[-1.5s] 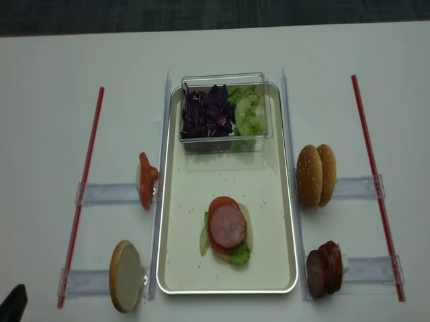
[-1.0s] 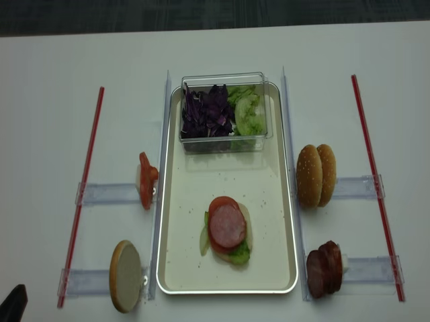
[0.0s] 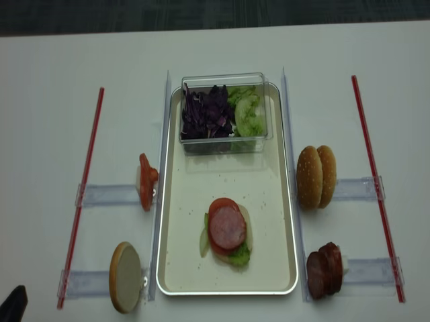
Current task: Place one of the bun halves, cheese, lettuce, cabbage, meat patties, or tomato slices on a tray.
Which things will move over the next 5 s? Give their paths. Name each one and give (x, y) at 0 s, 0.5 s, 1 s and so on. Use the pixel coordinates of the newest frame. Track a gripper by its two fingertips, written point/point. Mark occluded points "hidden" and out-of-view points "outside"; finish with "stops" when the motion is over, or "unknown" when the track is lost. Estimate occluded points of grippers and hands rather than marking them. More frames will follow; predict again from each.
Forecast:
black robot gripper: (19, 286)/(24, 286) (15, 274)/(28, 274) (10, 262)/(31, 261) (6, 250)/(35, 249) (17, 207)/(48, 207) (30, 163)/(61, 163) (41, 128)/(73, 128) (53, 104)/(83, 104) (64, 88)/(92, 88) (71, 85)/(98, 86) (81, 83)/(108, 86)

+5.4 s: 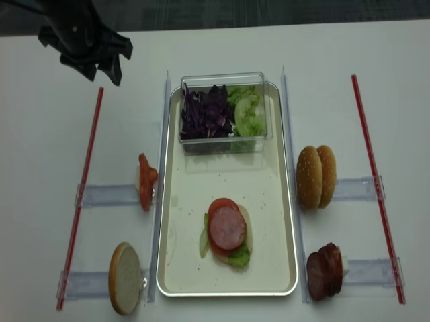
purple cabbage piece: (212, 107) (212, 107) (212, 107) (212, 107) (212, 107) (211, 111) (209, 114) (212, 105) (211, 93) (208, 95) (207, 112)
black robot gripper: (92, 80)/(118, 85) (139, 84)/(162, 93) (177, 84)/(200, 96) (189, 98)/(210, 110) (192, 107)/(214, 119) (196, 113)/(213, 122) (202, 115)/(209, 119) (208, 103)/(213, 106) (209, 88)/(213, 90) (205, 90)/(210, 92) (203, 108)/(207, 110)

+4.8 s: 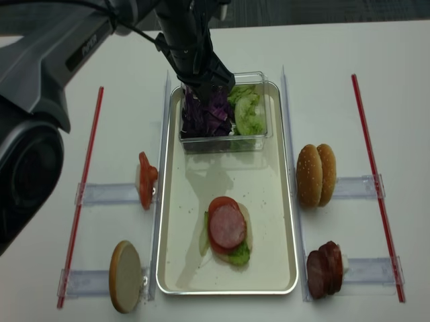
purple cabbage piece: (206, 105) (208, 127) (212, 154) (217, 182) (221, 210) hidden hidden hidden hidden hidden (227, 218)
black robot gripper: (202, 101)/(207, 103) (204, 124)/(208, 126) (208, 154)/(213, 156) (213, 184)/(218, 186) (217, 213)/(222, 215) (217, 221)/(223, 223) (218, 229)/(223, 232) (218, 231)/(223, 233) (217, 230)/(225, 234) (211, 225)/(232, 236) (211, 208)/(236, 225)

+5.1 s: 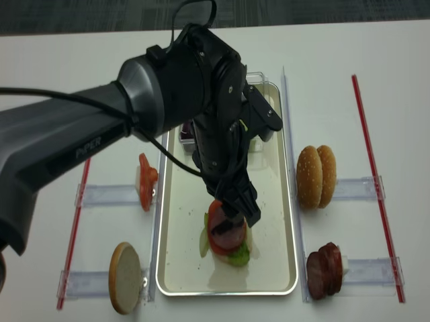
black robot gripper: (212, 203)/(236, 222) (186, 175)/(212, 194) (156, 152)/(185, 168) (123, 136)/(154, 148) (84, 130)/(117, 135) (61, 122)/(96, 125) (46, 115)/(82, 117) (31, 122)/(68, 123) (19, 165)/(54, 167) (6, 209)/(39, 210) (1, 240)/(31, 241)

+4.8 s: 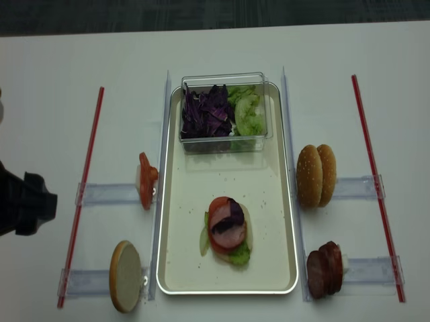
black robot gripper: (0, 231)/(31, 232) (2, 250)/(31, 251) (3, 268)/(30, 270) (14, 279)/(33, 280) (31, 283)/(40, 281) (30, 282)/(35, 283) (24, 283)/(29, 284) (20, 283)/(25, 283) stops

